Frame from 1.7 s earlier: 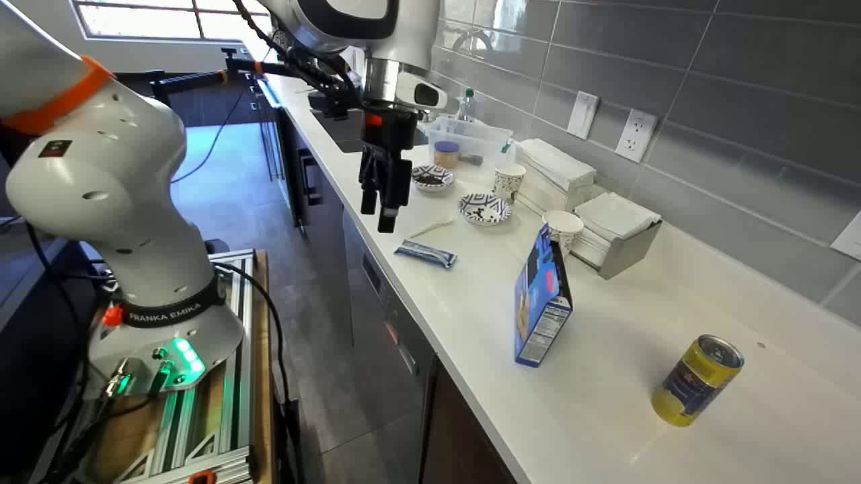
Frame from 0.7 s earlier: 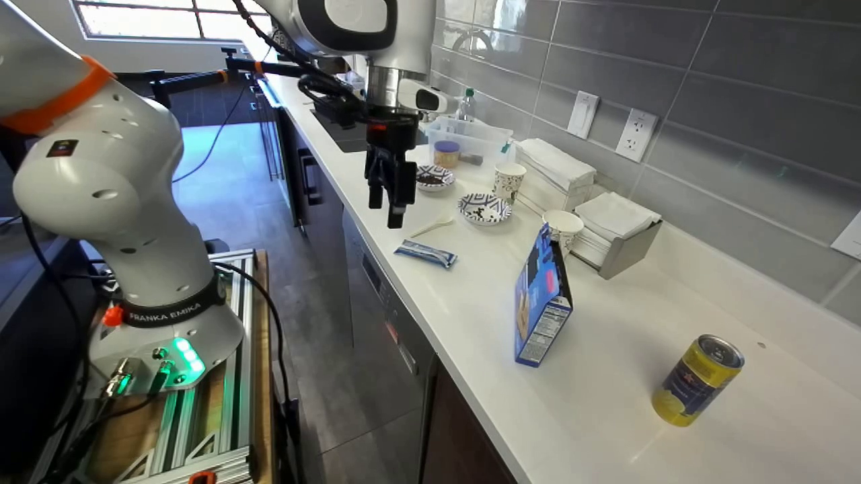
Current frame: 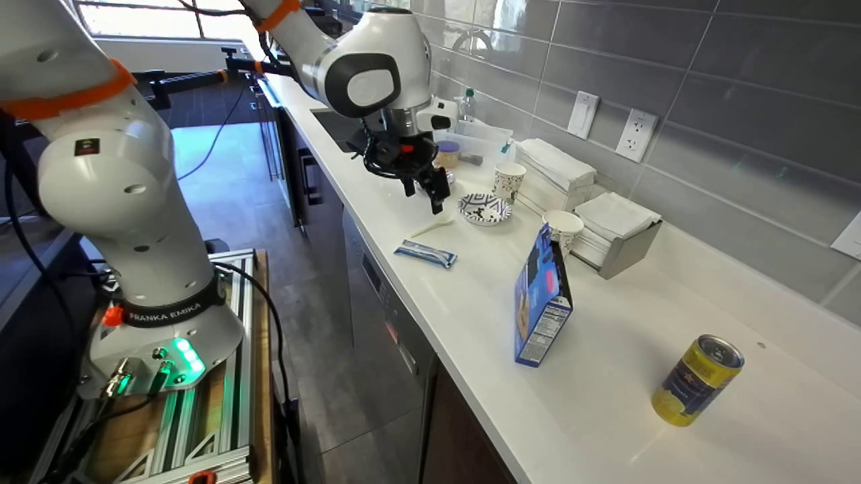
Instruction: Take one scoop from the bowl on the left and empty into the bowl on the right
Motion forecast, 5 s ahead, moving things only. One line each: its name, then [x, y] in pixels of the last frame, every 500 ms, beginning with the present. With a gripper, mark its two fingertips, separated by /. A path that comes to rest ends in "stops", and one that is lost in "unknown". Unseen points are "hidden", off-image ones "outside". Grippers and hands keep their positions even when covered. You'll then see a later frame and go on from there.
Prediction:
white plastic spoon: [433, 226] [433, 226] [433, 226] [433, 226] [433, 226] [433, 226] [433, 226] [427, 215] [423, 198] [420, 178] [420, 162]
gripper: [437, 212]/[412, 196] [432, 220]/[406, 206] [438, 227]/[413, 214] [438, 223]/[414, 209] [437, 221]/[415, 206] [440, 227]/[421, 213] [436, 226]/[430, 222] [431, 218]/[428, 216] [425, 200]/[422, 198] [418, 169]/[414, 168] [420, 164]/[416, 163]

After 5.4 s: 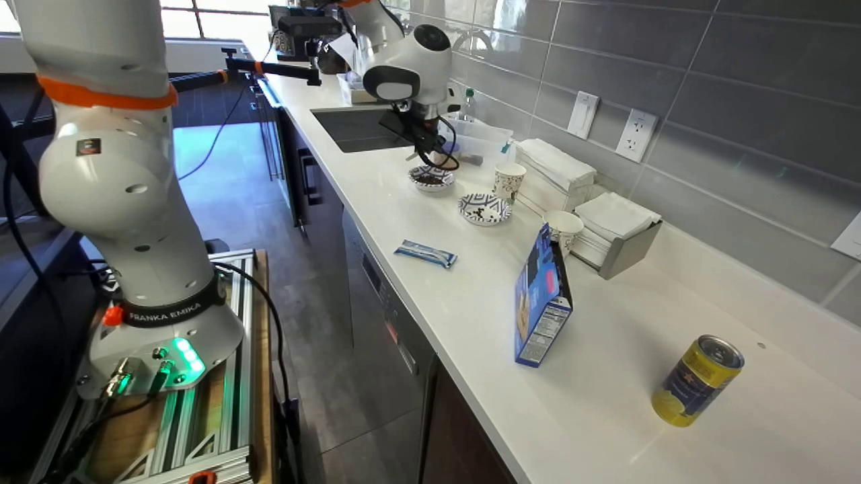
white plastic spoon: [425, 155] [428, 166] [429, 171] [428, 171] [429, 171] [431, 172] [434, 173] [438, 171] [441, 170] stops
gripper: [422, 154]/[419, 152] [422, 171]/[419, 168] [420, 176]/[417, 173] [421, 175]/[418, 172] [418, 174]/[416, 170] [419, 178]/[417, 174] [428, 179]/[426, 175] [435, 180]/[432, 177] [439, 181]/[436, 178] stops

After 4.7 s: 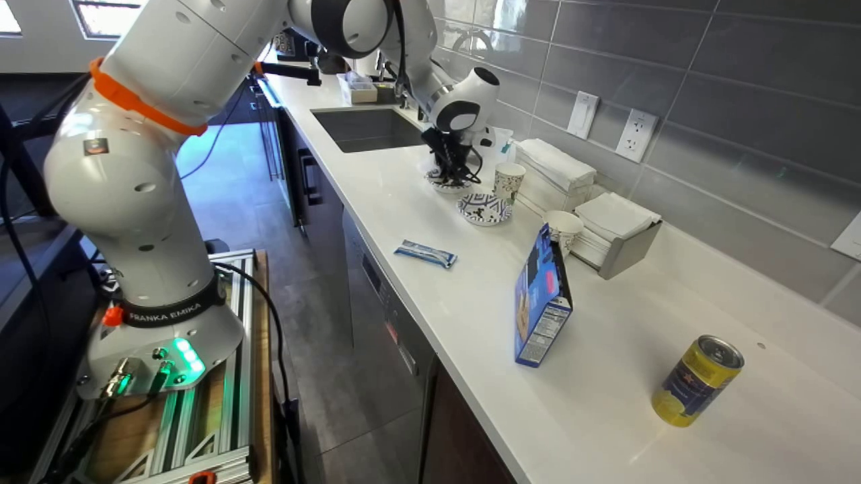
white plastic spoon: [444, 173] [445, 177] [445, 179] [447, 180] [450, 181] [451, 182] [449, 179] [449, 177] [461, 191] [469, 197] [478, 194]
gripper: [446, 183]/[443, 180] [445, 184]/[442, 181] [450, 190]/[447, 188] [455, 191]/[452, 190] [459, 189]/[455, 188] [458, 187]/[455, 185] [456, 181]/[453, 180] [451, 179]/[448, 178] [467, 193]/[463, 192] [469, 199]/[465, 199] [485, 198]/[481, 199]

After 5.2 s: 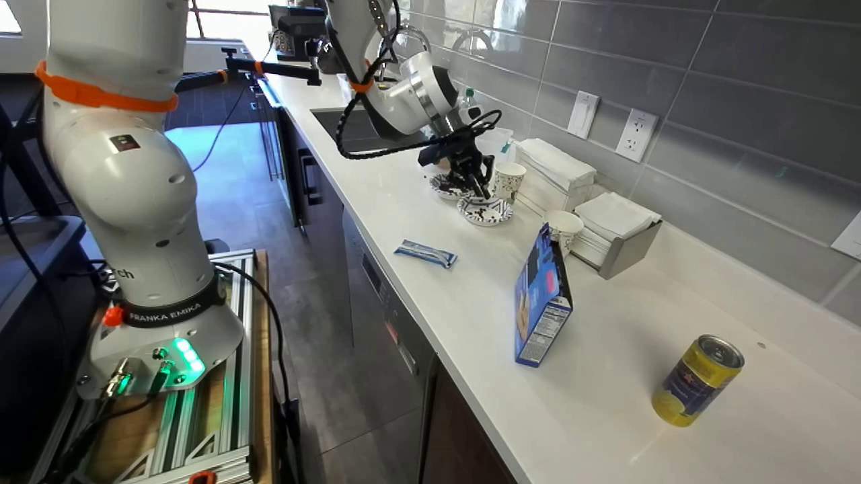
white plastic spoon: [483, 192] [482, 187] [488, 190] [488, 182] [480, 193] [471, 205] [472, 205] [483, 213] [490, 231] [495, 245] [496, 247]
gripper: [489, 197]/[484, 199] [488, 191]/[484, 193] [499, 191]/[495, 194] [497, 186]/[493, 190] [484, 184]/[479, 185] [471, 207]/[467, 207] [475, 205]/[471, 205] [488, 217]/[485, 216] [494, 232]/[492, 230] [498, 246]/[496, 243] [500, 247]/[495, 241]

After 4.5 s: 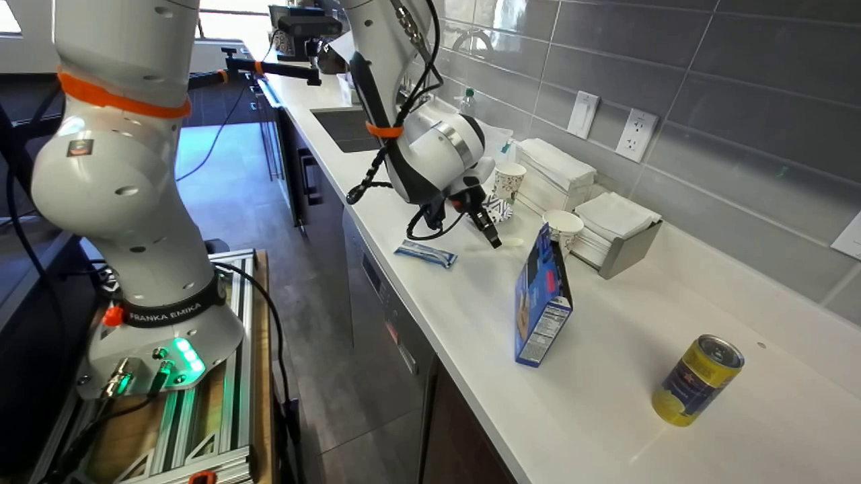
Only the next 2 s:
gripper: [498, 245]/[496, 243] [500, 248]/[495, 243] [477, 248]/[463, 236] [458, 243]/[439, 229] [451, 250]/[432, 231]

